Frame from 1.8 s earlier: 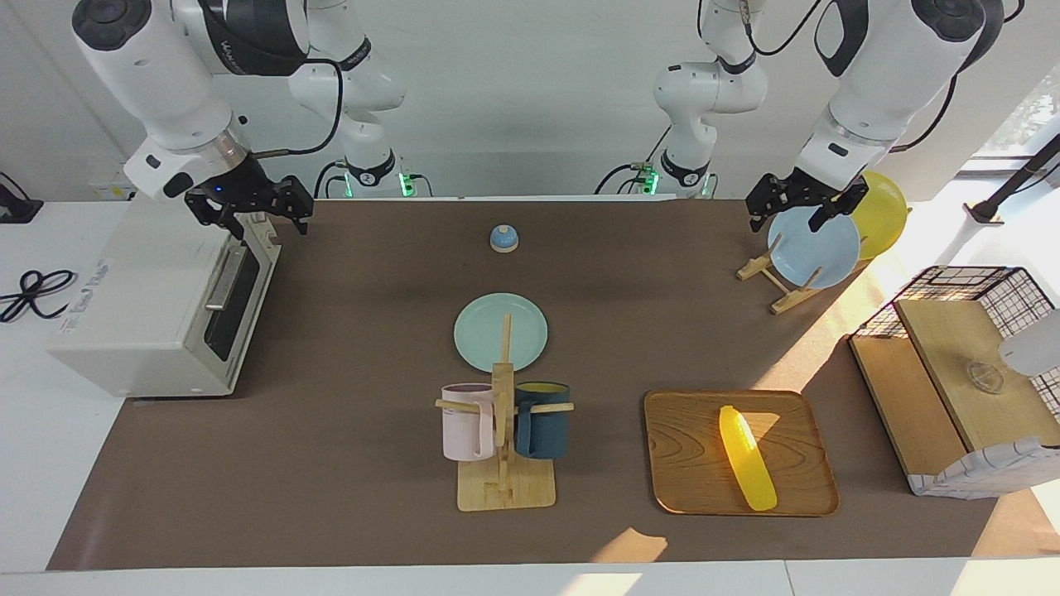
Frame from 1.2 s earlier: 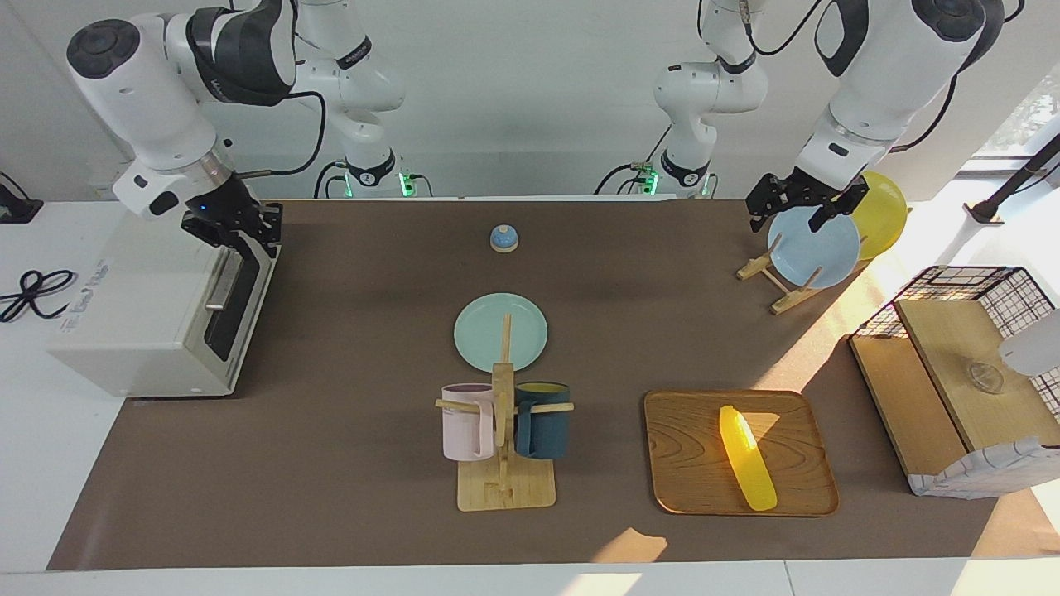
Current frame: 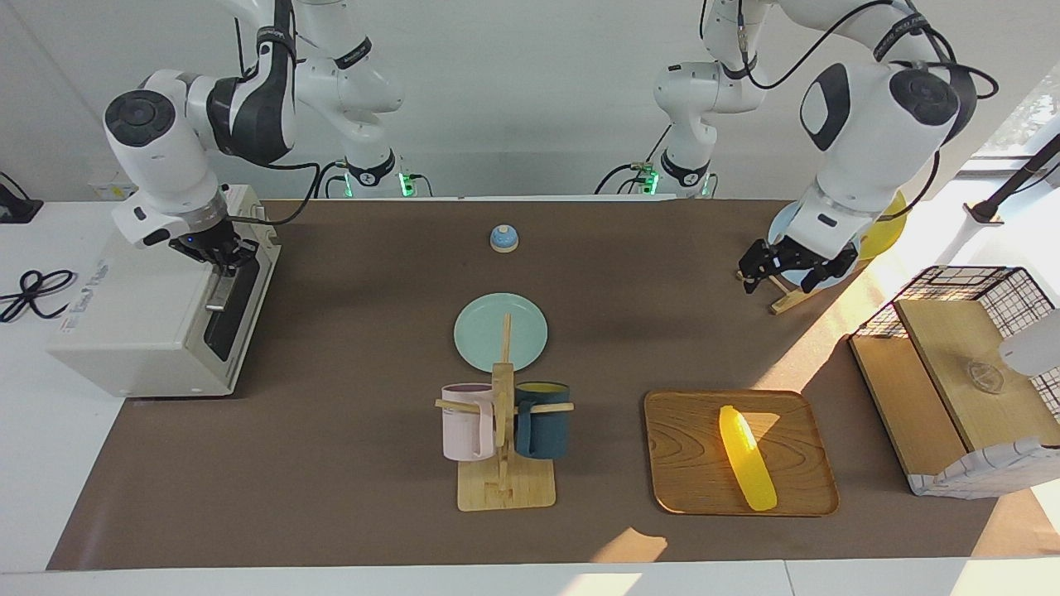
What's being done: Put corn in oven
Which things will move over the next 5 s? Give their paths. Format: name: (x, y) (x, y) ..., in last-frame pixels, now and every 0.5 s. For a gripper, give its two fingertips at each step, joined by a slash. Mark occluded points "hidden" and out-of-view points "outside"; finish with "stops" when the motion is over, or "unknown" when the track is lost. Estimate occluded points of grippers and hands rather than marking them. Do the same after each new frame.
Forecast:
yellow corn: (747, 459) (747, 459) (747, 459) (747, 458) (749, 457) (751, 456) (710, 412) (631, 331) (550, 317) (506, 322) (499, 331)
oven door with glass window: (237, 303) (241, 302) (268, 315) (288, 325) stops
robot's left gripper: (752, 289)/(805, 288) (728, 372)/(779, 372) (725, 432)/(773, 434) (728, 453)/(778, 458) (728, 464)/(773, 470) (736, 461)/(766, 465) (719, 398)/(750, 403) (613, 335)/(642, 338) (522, 315)/(549, 317) (488, 328)/(514, 329) (488, 334)/(514, 336)
robot's right gripper: (228, 272)/(229, 272) (244, 275)/(244, 275) (317, 311)/(318, 311) (337, 331)/(337, 331) (339, 332)/(349, 334) (332, 321)/(352, 324) (293, 275)/(317, 279) (302, 256)/(328, 259) (296, 249)/(326, 251) stops

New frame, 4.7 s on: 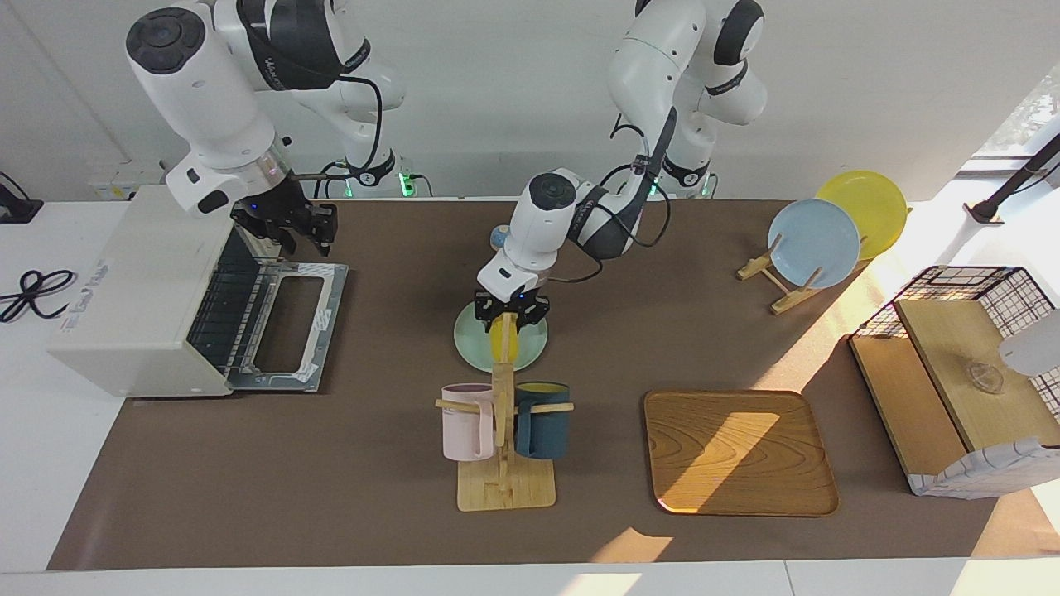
yellow corn: (502, 329) (497, 332) (498, 331) (499, 331) (499, 331) (499, 331) (499, 331) (487, 337) (450, 347) (361, 332) (299, 329)
light green plate: (500, 333) (500, 333) (500, 333) (500, 333) (500, 333) (500, 333) (500, 334) (489, 339) (458, 345) (368, 335) (306, 331)
robot's left gripper: (488, 333)/(513, 335) (483, 332)/(522, 335) (555, 326)/(602, 327) (703, 317)/(755, 319) (745, 257)/(798, 257) (744, 243)/(797, 243) (745, 227)/(800, 228) stops
robot's right gripper: (292, 250)/(323, 252) (291, 252)/(325, 253) (346, 302)/(378, 300) (455, 319)/(480, 318) (522, 336)/(548, 335) (523, 345)/(550, 344) (528, 342)/(553, 340) (534, 339)/(537, 339) (494, 342)/(495, 342) (403, 334)/(405, 334) (329, 329)/(330, 329)

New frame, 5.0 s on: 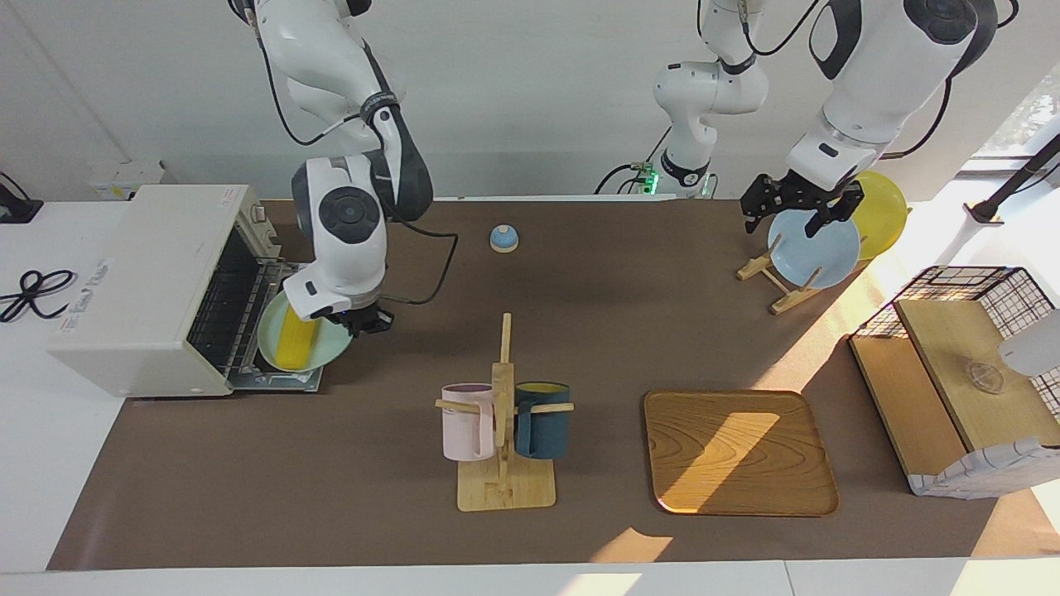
yellow corn: (300, 329) (219, 314) (220, 311) (235, 306) (238, 305) (238, 305) (237, 305) (233, 304) (212, 300) hidden hidden
light green plate: (306, 331) (224, 316) (227, 311) (233, 306) (235, 306) (235, 306) (235, 306) (230, 306) (210, 303) hidden hidden
oven door with glass window: (290, 326) (290, 326) (290, 326) (290, 326) (290, 326) (290, 326) (290, 326) (281, 319) (244, 302) stops
robot's right gripper: (329, 329)/(330, 329) (268, 315)/(269, 316) (273, 314)/(275, 314) (273, 316)/(292, 321) (326, 332)/(328, 332) (342, 345)/(343, 345) (333, 342)/(334, 342) (315, 323)/(315, 323) (241, 291)/(241, 291) (226, 283)/(233, 283) (199, 253)/(239, 255)

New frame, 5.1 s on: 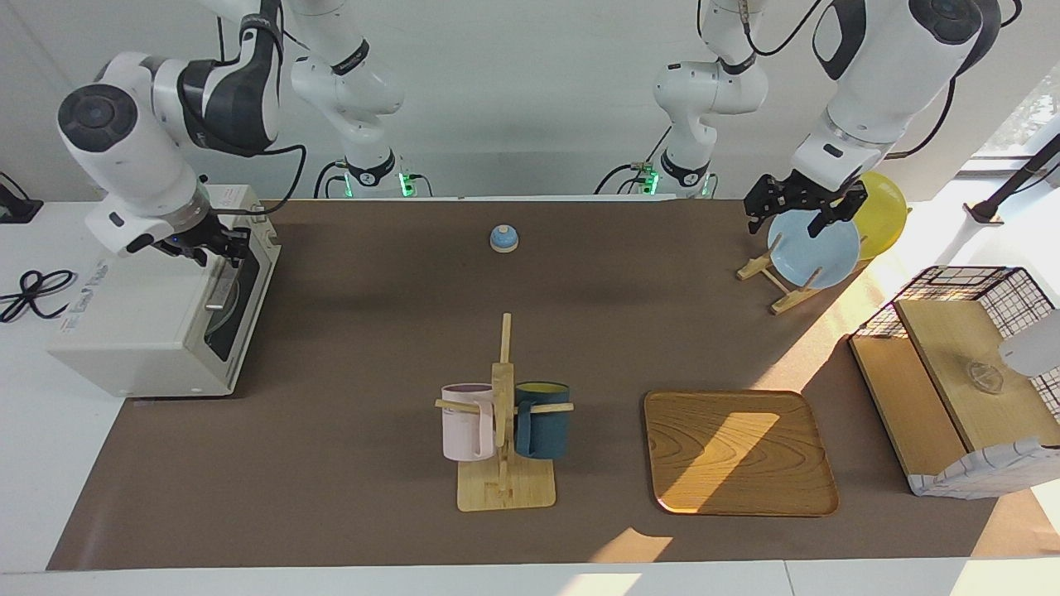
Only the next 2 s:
robot's right gripper: (195, 249)/(242, 251) (216, 241)/(276, 239) (227, 240)/(286, 237) (223, 239)/(283, 238) (223, 231)/(283, 230)

